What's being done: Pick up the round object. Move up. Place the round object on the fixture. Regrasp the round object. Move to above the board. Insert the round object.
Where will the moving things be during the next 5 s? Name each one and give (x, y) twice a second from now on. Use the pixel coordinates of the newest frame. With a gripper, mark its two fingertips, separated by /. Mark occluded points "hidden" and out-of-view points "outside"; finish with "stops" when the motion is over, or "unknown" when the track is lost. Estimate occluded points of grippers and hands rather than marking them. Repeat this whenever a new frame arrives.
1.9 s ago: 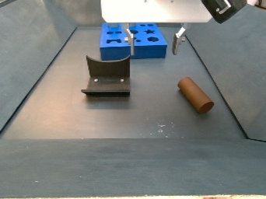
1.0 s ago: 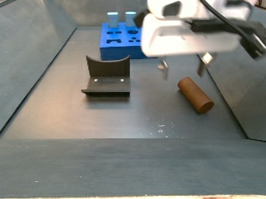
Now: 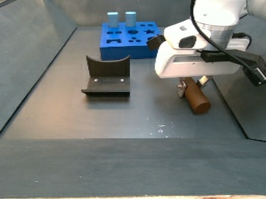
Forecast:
brown cylinder: (195, 95) (196, 93) (197, 92) (200, 88) (206, 76) (211, 63) (218, 45) (224, 28) (215, 22) (200, 19) (177, 19)
gripper: (180, 95)/(197, 93) (183, 93)/(195, 92) (184, 93)/(196, 92) (185, 89)/(198, 88) (189, 77)/(202, 76) (192, 64)/(206, 64) (197, 47)/(212, 47) (202, 29)/(218, 30) (192, 26)/(212, 27) (177, 23)/(199, 24) (159, 21)/(181, 21)

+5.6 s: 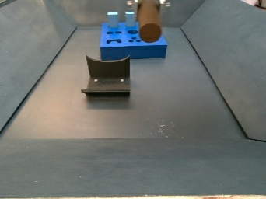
brown cylinder: (149, 18) (133, 19) (119, 20) (107, 22) (109, 51) (107, 69) stops
gripper: (136, 19)/(153, 20) (122, 18)/(138, 19) (110, 17)/(126, 18) (100, 22)/(115, 23) (101, 48)/(115, 47) (101, 66)/(114, 65) (93, 66)/(122, 66) (88, 49)/(120, 49) (85, 26)/(119, 25) (87, 4)/(121, 3) (87, 6)/(121, 3)

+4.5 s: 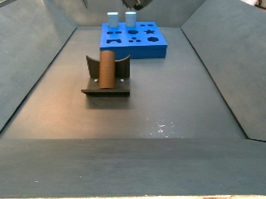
gripper: (87, 4)/(121, 3) (87, 6)/(121, 3) (87, 7)/(122, 4) (88, 9)/(122, 4) (87, 9)/(122, 5) (87, 9)/(122, 5) (86, 8)/(123, 5) (86, 7)/(123, 5) (86, 5)/(124, 4) (86, 5)/(124, 3) (91, 27)/(127, 25)

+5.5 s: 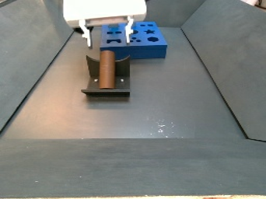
brown cylinder: (107, 70) (107, 70) (107, 69) (107, 63) (105, 41) (103, 19) (101, 2) hidden hidden hidden hidden
gripper: (94, 50)/(127, 47) (96, 66)/(126, 63) (94, 68)/(124, 65) (101, 56)/(115, 55) (98, 35)/(113, 33) (95, 8)/(111, 7) outside outside outside outside outside

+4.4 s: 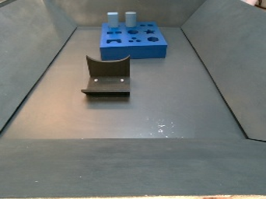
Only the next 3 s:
brown cylinder: hidden hidden hidden hidden hidden (135, 0) (133, 6)

